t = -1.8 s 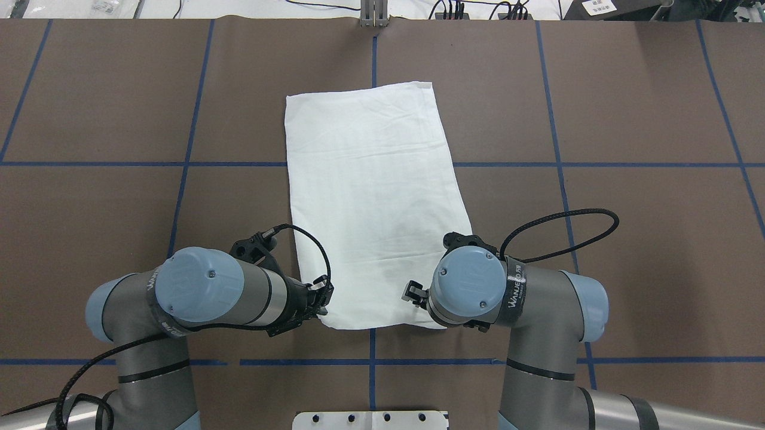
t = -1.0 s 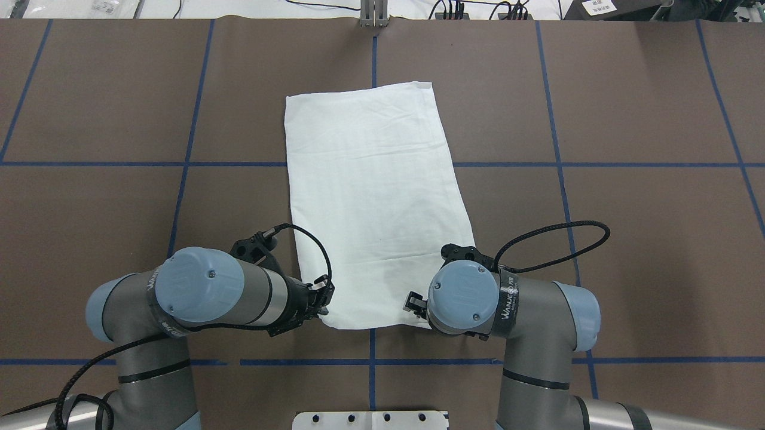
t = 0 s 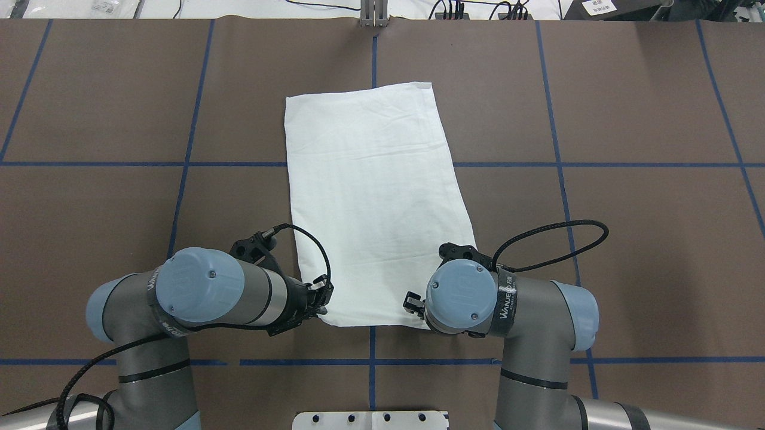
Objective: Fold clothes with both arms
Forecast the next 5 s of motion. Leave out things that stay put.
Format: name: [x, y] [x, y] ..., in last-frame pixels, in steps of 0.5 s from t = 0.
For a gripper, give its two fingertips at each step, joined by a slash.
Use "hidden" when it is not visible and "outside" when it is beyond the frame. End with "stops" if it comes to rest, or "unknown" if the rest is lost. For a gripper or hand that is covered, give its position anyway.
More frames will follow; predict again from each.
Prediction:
white garment: [374, 208] [375, 208] [375, 209] [374, 210] [372, 229] [368, 259] [367, 236] [361, 222] [359, 215] [357, 206] [359, 204]
robot's left gripper: [321, 310]/[323, 309] [320, 309]/[322, 308] [321, 309]/[323, 308] [319, 307]/[321, 306] [314, 318]/[316, 316] [300, 353]/[302, 351] [291, 293]/[293, 291] [292, 196]/[294, 195] [291, 172]/[293, 170] [285, 161]/[292, 156] [252, 152]/[288, 126]
robot's right gripper: [426, 315]/[457, 326] [426, 316]/[450, 325] [432, 316]/[435, 317] [425, 310]/[428, 311] [426, 327]/[430, 328] [434, 355]/[438, 357] [414, 262]/[417, 264] [395, 178]/[398, 180] [387, 159]/[390, 161] [386, 157]/[397, 163] [369, 147]/[407, 166]

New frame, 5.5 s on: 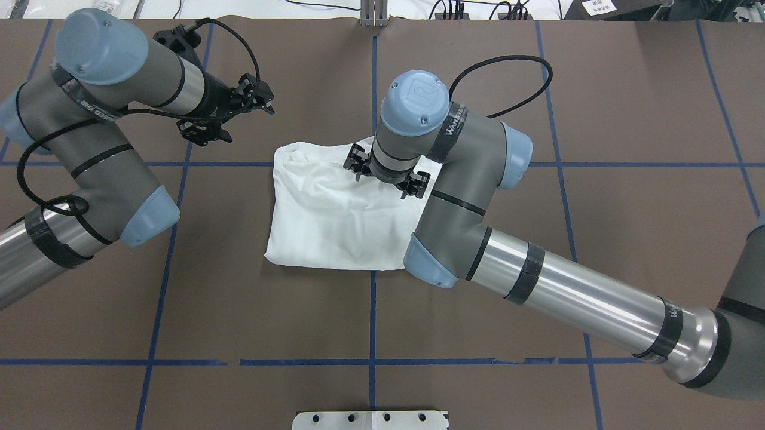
robot's left gripper: [232, 137]/[270, 112] [221, 135]/[260, 111] [224, 136]/[263, 112] [225, 137]/[265, 114] [156, 103]/[200, 95] outside/[47, 61] outside outside outside outside outside
robot's right gripper: [361, 177]/[402, 193] [373, 175]/[414, 182] [413, 136]/[454, 138] [452, 104]/[494, 102] [528, 82]/[572, 75] [691, 86]/[733, 68] outside outside outside outside outside

